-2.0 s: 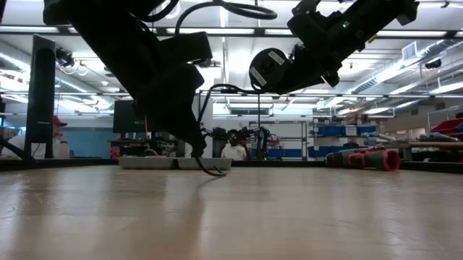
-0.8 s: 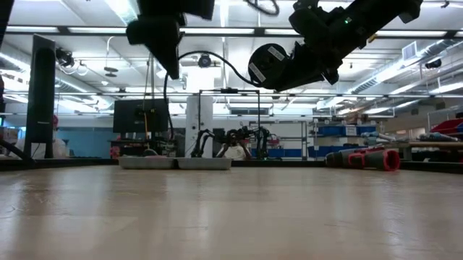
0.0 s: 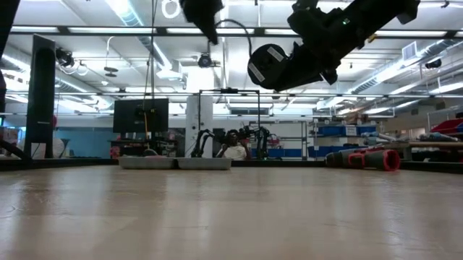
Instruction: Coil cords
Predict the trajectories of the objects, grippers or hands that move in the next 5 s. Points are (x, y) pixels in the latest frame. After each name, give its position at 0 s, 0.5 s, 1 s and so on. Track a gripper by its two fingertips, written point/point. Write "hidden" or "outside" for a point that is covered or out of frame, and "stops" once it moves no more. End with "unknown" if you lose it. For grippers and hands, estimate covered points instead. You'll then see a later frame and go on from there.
black cord spool with white labels: (268, 66) (267, 69) (263, 64) (261, 56) (261, 47) (260, 34) (265, 22) (271, 16) (276, 19) (277, 17) (276, 12)
black cord: (231, 38) (249, 34) (264, 25) (271, 27) (272, 31) (271, 40) (268, 51) (267, 65) (283, 73) (290, 75) (292, 74)
robot's left gripper: (215, 45)/(215, 45) (247, 30)/(247, 30) (259, 15)/(259, 15) (277, 28)/(277, 28) (272, 39)/(272, 39) (273, 64)/(273, 64) (269, 74)/(270, 75) (237, 98)/(239, 103) (219, 116)/(221, 122) (243, 124)/(249, 127) (260, 118)/(269, 119)
robot's right gripper: (276, 88)/(276, 88) (274, 91)/(274, 91) (268, 86)/(268, 86) (265, 80)/(265, 80) (265, 66)/(265, 66) (264, 54)/(264, 54) (267, 39)/(267, 39) (271, 37)/(271, 37) (277, 45)/(277, 45) (280, 43)/(280, 43) (278, 37)/(278, 37)

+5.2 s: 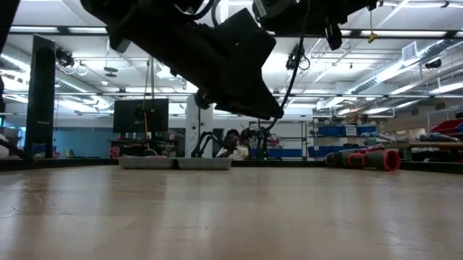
black cord spool with white labels: (275, 10) (274, 8) (273, 5) (273, 6) (274, 7) (276, 12) (273, 29) (265, 53) (261, 61) stops
black cord: (293, 73) (291, 72) (289, 71) (254, 60) (232, 56) (226, 42) (233, 26) (243, 25) (253, 23) (259, 25) (264, 24)
robot's left gripper: (269, 117)/(280, 115) (273, 112)/(284, 112) (277, 114)/(278, 114) (235, 97)/(235, 97) (202, 93)/(202, 93) (195, 63)/(195, 63) (221, 22)/(221, 22) (248, 26)/(248, 26) (255, 13)/(255, 13) (269, 12)/(269, 12) (287, 22)/(287, 22)
robot's right gripper: (275, 31)/(275, 31) (273, 25)/(273, 25) (273, 24)/(273, 24) (274, 25)/(274, 25) (274, 24)/(274, 24) (280, 32)/(280, 32) (280, 54)/(280, 54) (269, 82)/(269, 82) (267, 85)/(267, 85) (264, 83)/(264, 83) (269, 87)/(269, 87)

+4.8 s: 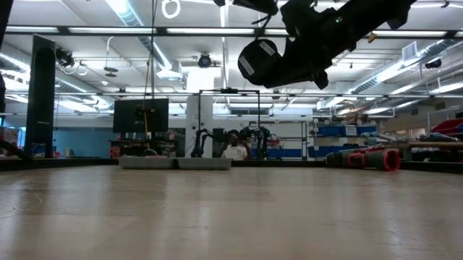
black cord spool with white labels: (260, 61) (263, 57) (266, 53) (266, 50) (265, 47) (264, 48) (264, 49) (264, 50) (264, 50) (264, 41) (265, 33)
black cord: (263, 26) (266, 22) (269, 18) (269, 16) (273, 12) (273, 12) (274, 12) (274, 12) (273, 10) (276, 7) (281, 7)
robot's left gripper: (276, 13)/(276, 13) (297, 17)/(297, 17) (289, 6)/(289, 6) outside outside outside outside outside outside outside outside
robot's right gripper: (264, 84)/(264, 84) (279, 88)/(279, 88) (274, 77)/(274, 77) (272, 77)/(272, 77) (268, 73)/(268, 73) (268, 73)/(268, 73) (268, 74)/(268, 74) (268, 73)/(268, 73) (268, 74)/(268, 74) (268, 61)/(269, 61) (267, 58)/(267, 58)

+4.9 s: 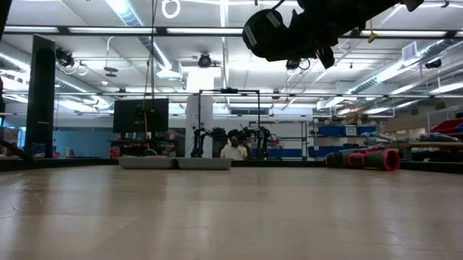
black cord spool with white labels: (265, 33) (266, 31) (268, 28) (272, 33) (281, 43) (287, 41) (283, 28) (283, 23) (281, 22) stops
black cord: (279, 5) (285, 11) (276, 19) (270, 47) (283, 80) (306, 80) (297, 75) stops
robot's left gripper: outside (288, 2)/(295, 6) (288, 4)/(295, 7) outside (244, 60)/(250, 63) (254, 94)/(263, 95) (272, 96)/(285, 91) (286, 125)/(301, 125) (280, 125)/(295, 127) (287, 137)/(287, 137) (283, 141)/(283, 141)
robot's right gripper: (267, 58)/(267, 58) (268, 59)/(268, 59) (270, 52)/(270, 52) (271, 52)/(271, 52) (288, 70)/(288, 70) (288, 68)/(288, 68) (281, 52)/(281, 52) (280, 50)/(280, 50) (280, 49)/(280, 49) stops

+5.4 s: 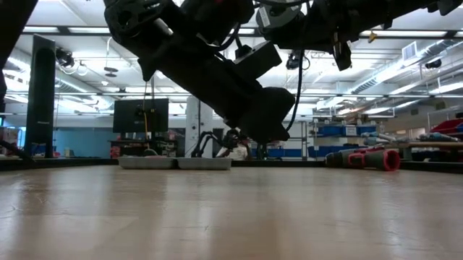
black cord spool with white labels: (280, 19) (287, 25) (293, 31) (297, 36) (299, 45) (294, 58) (277, 56) (258, 50) (255, 48) stops
black cord: (299, 72) (292, 81) (285, 89) (277, 89) (267, 74) (264, 51) (269, 35) (271, 26) (277, 20) stops
robot's left gripper: (285, 136)/(286, 137) (280, 140)/(281, 141) (248, 153)/(249, 154) (246, 118)/(246, 118) (237, 87)/(237, 88) (256, 53)/(257, 53) (270, 38)/(270, 38) (274, 27)/(275, 27) (282, 25)/(283, 24) (287, 22)/(288, 22) (283, 28)/(283, 28)
robot's right gripper: (279, 44)/(279, 44) (281, 49)/(281, 49) (295, 64)/(295, 64) (299, 64)/(299, 64) (308, 76)/(308, 76) (301, 84)/(301, 84) (283, 98)/(283, 98) (262, 75)/(262, 75) (260, 71)/(260, 71) stops

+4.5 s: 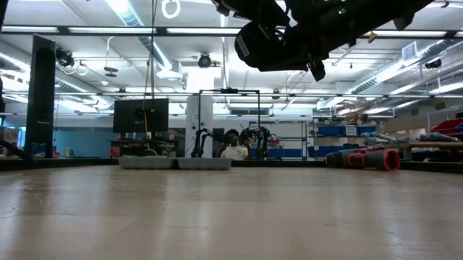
black cord: (278, 23) (275, 22) (264, 47) (241, 63) (276, 87) (292, 95) (284, 91) (277, 87) (272, 81) stops
robot's left gripper: (287, 22)/(288, 22) (283, 28)/(283, 28) (255, 64)/(256, 65) (210, 95)/(210, 95) (184, 115)/(182, 121) (232, 75)/(235, 75) (239, 62)/(241, 48) (216, 50)/(218, 40) (226, 50)/(226, 41) (237, 62)/(239, 56) (225, 68)/(226, 64)
robot's right gripper: (259, 67)/(259, 67) (259, 68)/(259, 68) (258, 66)/(258, 66) (259, 67)/(259, 67) (266, 73)/(266, 73) (280, 85)/(280, 85) (300, 101)/(300, 101) (261, 69)/(261, 69) (252, 72)/(252, 72) (248, 68)/(248, 68) (249, 68)/(249, 68)

